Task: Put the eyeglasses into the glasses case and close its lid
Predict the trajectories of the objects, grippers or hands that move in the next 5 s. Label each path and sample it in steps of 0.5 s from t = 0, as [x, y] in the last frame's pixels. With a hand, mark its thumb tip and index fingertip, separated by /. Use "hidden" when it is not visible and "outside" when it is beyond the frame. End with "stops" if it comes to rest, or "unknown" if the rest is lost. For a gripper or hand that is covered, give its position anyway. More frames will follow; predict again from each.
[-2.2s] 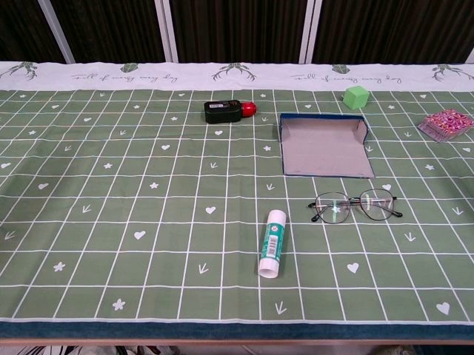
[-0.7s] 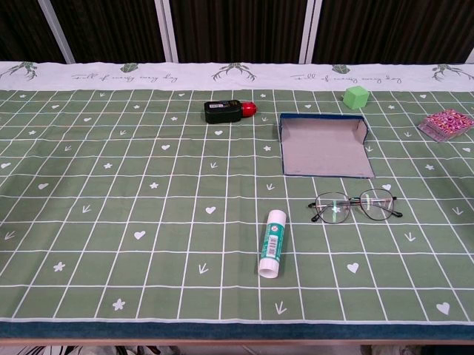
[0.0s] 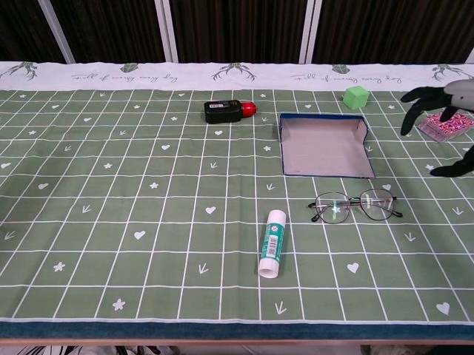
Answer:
black wire-frame eyeglasses: [355, 206] [355, 206] [355, 206] [355, 206] [355, 206] [355, 204] [355, 203] [355, 203] [355, 204] [351, 202] [348, 182]
five-fingered robot hand: [431, 173]/[403, 134] [391, 187]/[372, 159] [364, 198]/[352, 178] [354, 204]/[348, 188] [348, 203]/[344, 192] [350, 201]/[348, 192] [351, 199]/[352, 193] [351, 199]/[351, 193] [351, 199]/[351, 194] [348, 196]/[349, 192] [346, 176]/[347, 173]

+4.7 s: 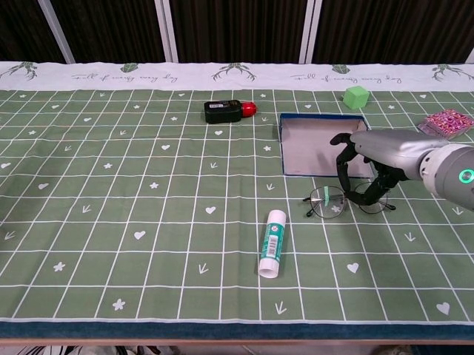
black wire-frame eyeglasses: [349, 200] [348, 170] [347, 129] [343, 120] [338, 130] [333, 134] [327, 134] [324, 133] [322, 134] [322, 134] [323, 138]
five-fingered robot hand: [346, 195]/[347, 191] [346, 164]/[347, 160] [345, 123]/[346, 119] [341, 116]/[342, 113] [335, 125]/[336, 122] [330, 130]/[331, 127] [325, 130]/[325, 127] [322, 130]/[322, 127] [320, 131]/[320, 128] [320, 130]/[318, 123] [319, 131]/[310, 112]

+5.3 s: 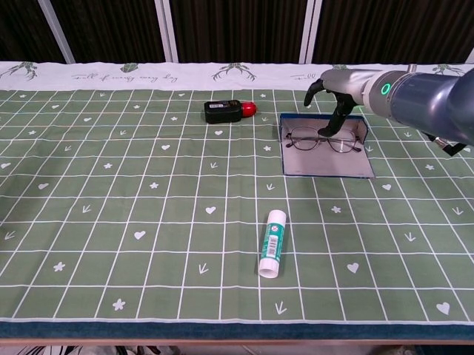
black wire-frame eyeglasses: [324, 140] [324, 140] [324, 140] [324, 140] [324, 140] [324, 140] [324, 140] [325, 139] [326, 136] [328, 132] [329, 129]
five-fingered robot hand: [319, 132]/[306, 105] [334, 149]/[311, 109] [349, 164]/[325, 124] [352, 168]/[331, 131] [349, 167]/[329, 134] [346, 167]/[325, 135] [343, 167]/[323, 136] [346, 167]/[326, 137] [344, 164]/[326, 135] [344, 160]/[327, 131] [346, 156]/[329, 127]

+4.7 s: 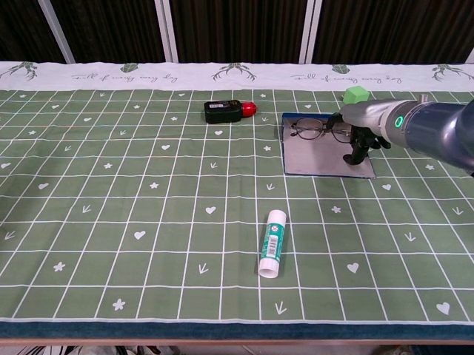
five-fingered robot hand: [344, 158]/[327, 129] [347, 155]/[330, 126] [345, 164]/[322, 115] [344, 175]/[318, 112] [342, 183]/[321, 119] [340, 177]/[322, 123] [340, 170]/[324, 127] [344, 177]/[327, 133] [346, 179]/[329, 133] [346, 177]/[330, 132] [344, 175]/[329, 129]

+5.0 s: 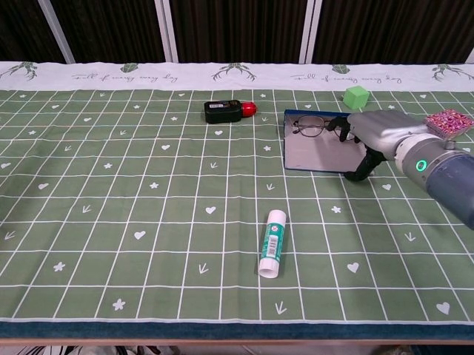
black wire-frame eyeglasses: [329, 127] [324, 121] [323, 117] [323, 118] [323, 117] [323, 118] [323, 118] [328, 136] [330, 141] [330, 139] [332, 134]
blue folding glasses case: [327, 142] [324, 128] [324, 123] [324, 123] [324, 123] [324, 123] [324, 123] [332, 139] [333, 143] [333, 139] [334, 130]
five-fingered robot hand: [344, 175]/[329, 129] [347, 153]/[332, 112] [348, 134]/[333, 98] [339, 143]/[328, 119] [331, 135]/[327, 121] [331, 138]/[328, 127] [333, 142]/[328, 131] [342, 148]/[341, 139] [340, 137]/[342, 131] [339, 130]/[341, 124] [339, 119]/[341, 113]

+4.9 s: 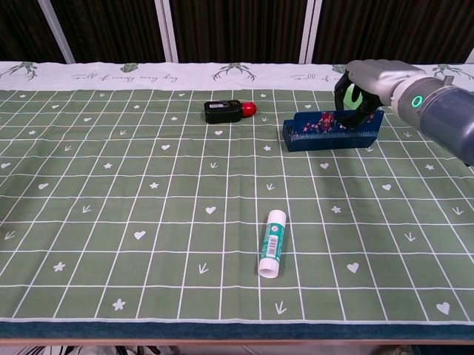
black wire-frame eyeglasses: [330, 135] [337, 130] [336, 126] [341, 123] hidden hidden hidden hidden hidden hidden hidden
blue folding glasses case: [333, 131] [338, 126] [338, 122] [343, 118] [348, 119] [349, 120] [349, 121] [349, 121] [348, 120] [345, 120] [343, 121]
five-fingered robot hand: [338, 120]/[340, 113] [341, 118]/[343, 110] [342, 110]/[344, 103] [346, 106]/[348, 100] [357, 103]/[351, 81] [360, 113]/[350, 79] [362, 126]/[350, 86] [362, 127]/[353, 100] [362, 126]/[354, 104] [358, 126]/[352, 106] [355, 126]/[350, 106]

